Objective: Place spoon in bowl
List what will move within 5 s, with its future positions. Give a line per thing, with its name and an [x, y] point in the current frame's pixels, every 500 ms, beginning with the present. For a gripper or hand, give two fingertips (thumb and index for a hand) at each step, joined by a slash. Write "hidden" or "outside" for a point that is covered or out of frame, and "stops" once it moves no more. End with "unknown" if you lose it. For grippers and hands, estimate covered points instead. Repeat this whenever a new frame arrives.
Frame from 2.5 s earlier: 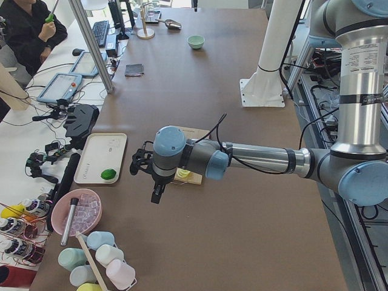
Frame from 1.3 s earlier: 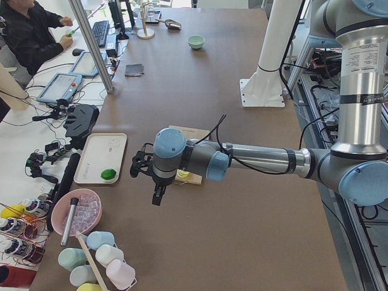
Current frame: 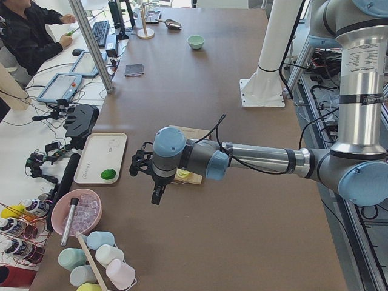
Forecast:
green bowl: [196, 42] [196, 42] [196, 42] [196, 42] [196, 42] [196, 42] [196, 42] [194, 42] [186, 45] [182, 58] [181, 69]
hand on the left: [72, 16]/[75, 20] [48, 40]/[50, 43] outside outside outside outside outside outside outside outside outside
robot's left gripper: [157, 200]/[164, 179] [156, 198]/[163, 177] [150, 184]/[161, 166] [146, 164]/[157, 149] [146, 162]/[155, 147] [147, 161]/[156, 146] [147, 159]/[156, 144] [147, 157]/[156, 142] [147, 157]/[156, 142] [147, 158]/[156, 143] [151, 153]/[159, 138]
robot's right gripper: [196, 10]/[197, 5] [195, 10]/[196, 5] [193, 9]/[193, 4] [189, 14]/[188, 10] [188, 27]/[187, 23] [191, 38]/[189, 34] [193, 41]/[192, 36] [193, 41]/[193, 40] [188, 42]/[188, 42] [184, 59]/[185, 59] [180, 73]/[180, 73]

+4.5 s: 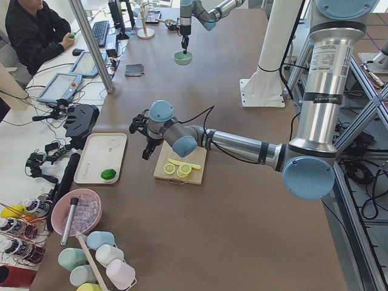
green bowl: [182, 58] [181, 69] [180, 79] [179, 87] stops
white spoon: hidden hidden hidden [189, 142] [189, 142] [189, 142] [189, 142] [189, 141] [189, 140] [188, 129] [183, 106]
robot's left gripper: [147, 158]/[156, 143] [151, 153]/[159, 139] [165, 137]/[170, 123] [176, 134]/[179, 121] [183, 139]/[186, 127] [189, 142]/[192, 130] [191, 146]/[194, 134] [191, 146]/[193, 138] [192, 143]/[193, 138] [192, 135]/[193, 131] [186, 107]/[187, 103]
robot's right gripper: [184, 59]/[185, 59] [180, 73]/[180, 72] [181, 78]/[181, 78] [181, 80]/[183, 77] [180, 68]/[183, 64] [177, 57]/[179, 52] [177, 48]/[179, 43] [181, 34]/[182, 31] [180, 23]/[181, 20] [181, 19]/[182, 16] [188, 14]/[190, 10]

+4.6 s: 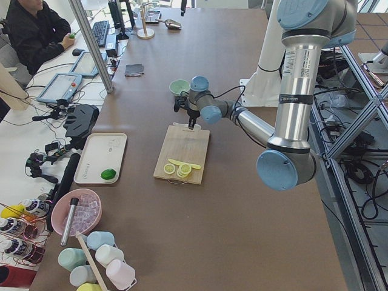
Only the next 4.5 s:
white spoon: [187, 126] [181, 98] [178, 87] [177, 87] [176, 87] hidden hidden hidden [176, 87] [176, 87]
robot's left gripper: [191, 131]/[192, 126] [185, 100]/[186, 95] [184, 88]/[185, 84] [182, 84]/[182, 80] [178, 85]/[180, 74] [178, 91]/[181, 79] [162, 120]/[171, 110] [148, 159]/[161, 147] [161, 192]/[169, 173] [167, 196]/[174, 176]
robot's right gripper: [182, 18]/[184, 15] [191, 13]/[192, 9] [200, 7]/[200, 3] [202, 6]/[201, 2] [203, 5]/[203, 1] outside outside outside outside [204, 1]/outside

